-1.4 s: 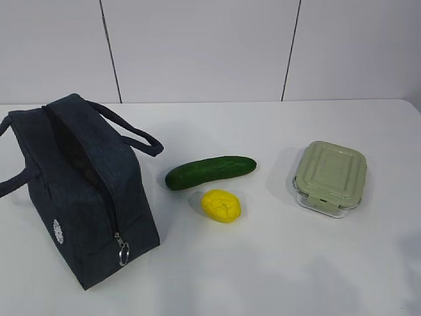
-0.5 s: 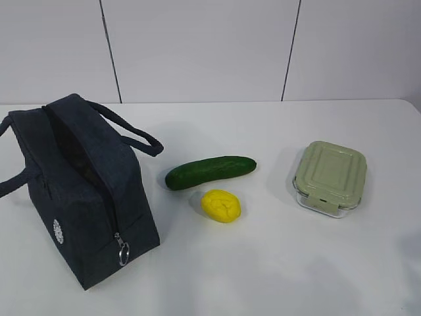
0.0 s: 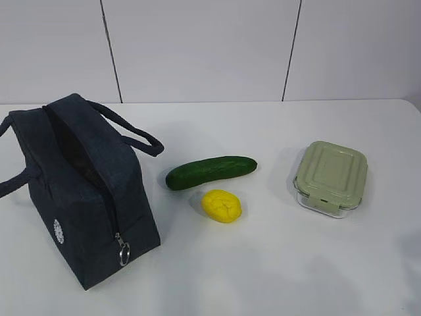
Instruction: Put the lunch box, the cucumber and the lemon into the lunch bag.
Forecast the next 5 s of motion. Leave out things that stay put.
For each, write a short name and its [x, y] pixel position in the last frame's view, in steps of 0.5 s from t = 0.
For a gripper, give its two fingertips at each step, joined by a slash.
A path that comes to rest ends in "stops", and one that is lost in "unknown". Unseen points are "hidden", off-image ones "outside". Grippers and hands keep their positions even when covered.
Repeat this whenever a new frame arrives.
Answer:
robot's right gripper: outside outside outside outside [398, 184]/outside [357, 140]/[382, 155] [384, 122]/[396, 145] [380, 147]/[393, 169] [377, 135]/[399, 168] [371, 157]/[388, 181] [361, 168]/[375, 187]

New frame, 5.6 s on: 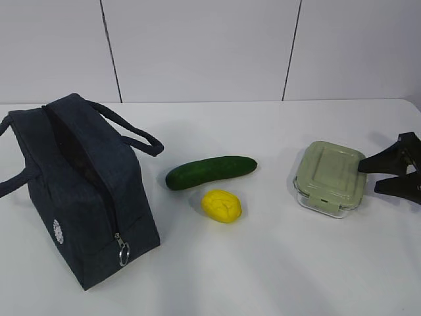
green-lidded glass lunch box: [330, 178] [330, 178] [330, 178] [330, 178] [330, 178] [328, 178] [327, 177] [327, 177] [325, 177] [323, 177] [321, 177]
robot's right gripper: [363, 168]/[378, 186] [360, 165]/[378, 189] [350, 170]/[363, 195] [347, 170]/[360, 193] [347, 168]/[359, 192] [342, 169]/[352, 191] [341, 172]/[352, 193] [342, 169]/[352, 189] [342, 173]/[352, 191] [343, 175]/[351, 189] [342, 173]/[350, 187]

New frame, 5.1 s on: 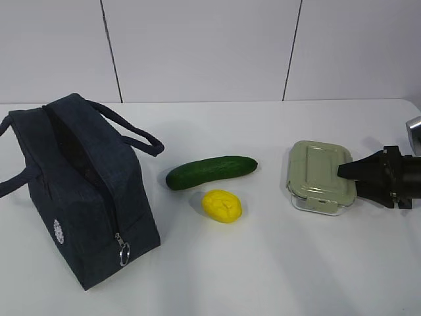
robot's right gripper: [342, 173]/[350, 187] [342, 169]/[349, 183] [342, 167]/[350, 181] [334, 168]/[343, 182] [329, 169]/[339, 184] [330, 169]/[339, 184] [330, 170]/[337, 182] [330, 170]/[337, 182] [331, 174]/[338, 186] stops

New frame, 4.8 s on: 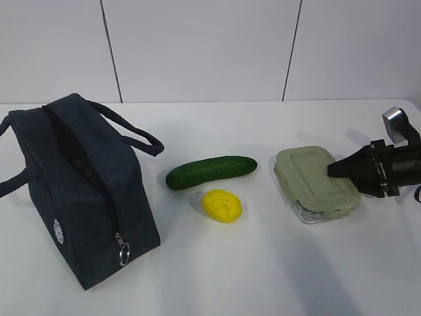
green-lidded glass lunch box: [317, 184] [317, 183] [320, 183] [323, 182] [324, 182] [324, 182] [324, 182] [322, 180] [316, 174] [310, 165] [302, 144]
robot's right gripper: [332, 175]/[339, 186] [333, 175]/[340, 187] [337, 173]/[345, 185] [339, 171]/[348, 183] [339, 171]/[348, 183] [339, 171]/[348, 183] [339, 171]/[348, 183] [337, 171]/[346, 183] [324, 170]/[333, 181] [329, 150]/[339, 162] [317, 130]/[327, 142]

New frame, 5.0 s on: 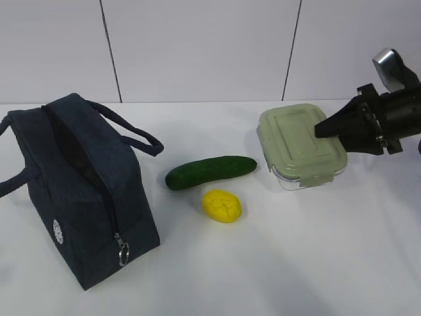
green-lidded glass lunch box: [302, 146] [297, 117] [274, 110] [256, 104] [242, 99] [206, 93] [152, 64] [136, 74] [140, 105] [151, 124] [134, 128]
navy lunch bag: [86, 190] [86, 190] [86, 190] [86, 190] [86, 190] [91, 175] [97, 169] [106, 168] [102, 171] [91, 163] [95, 158]
robot's left gripper: outside outside outside outside/[28, 145] [34, 170]/[59, 150] [71, 147]/[71, 147] [76, 143]/[76, 143] [87, 139]/[87, 139] [90, 134]/[90, 134] [93, 118]/[94, 118] [100, 108]/[100, 108]
robot's right gripper: [317, 132]/[327, 144] [316, 102]/[325, 116] [289, 96]/[298, 110] [272, 89]/[281, 105] [266, 84]/[275, 101] [226, 82]/[235, 101] [178, 42]/[189, 64] [162, 48]/[174, 71] [164, 82]/[176, 101] [172, 110]/[185, 124] [155, 113]/[169, 129]

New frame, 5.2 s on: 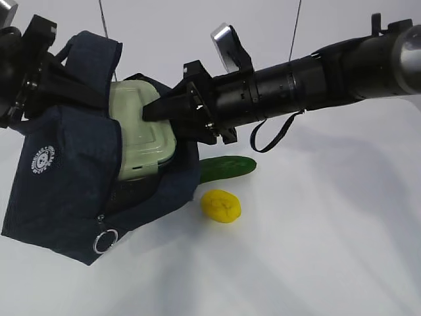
green-lidded glass lunch box: [126, 130] [110, 143] [107, 151] [108, 155] [111, 158] [127, 170] [139, 182] [132, 183] [130, 187] [130, 196] [118, 201]
navy lunch bag: [97, 155] [98, 157] [97, 158] [99, 159] [100, 159] [117, 168] [132, 177] [127, 178] [126, 182] [123, 188] [108, 190]
yellow lemon: [221, 206] [221, 206] [221, 206] [221, 206] [221, 206] [229, 206] [236, 207] stops
robot's left gripper: [103, 106]/[103, 106] [110, 103]/[110, 103] [115, 109]/[115, 109] [124, 104]/[124, 104] [125, 101]/[125, 101] [125, 108]/[125, 108] [124, 110]/[124, 110] [123, 111]/[123, 110] [124, 111]/[124, 111] [122, 127]/[122, 127] [79, 147]/[79, 147]
robot's right gripper: [146, 115]/[159, 130] [130, 131]/[145, 144] [126, 136]/[141, 150] [127, 140]/[143, 153] [128, 141]/[143, 154] [124, 140]/[141, 155] [126, 125]/[140, 140] [162, 113]/[175, 126] [183, 124]/[198, 130] [244, 116]/[263, 115] [278, 119]/[301, 114]

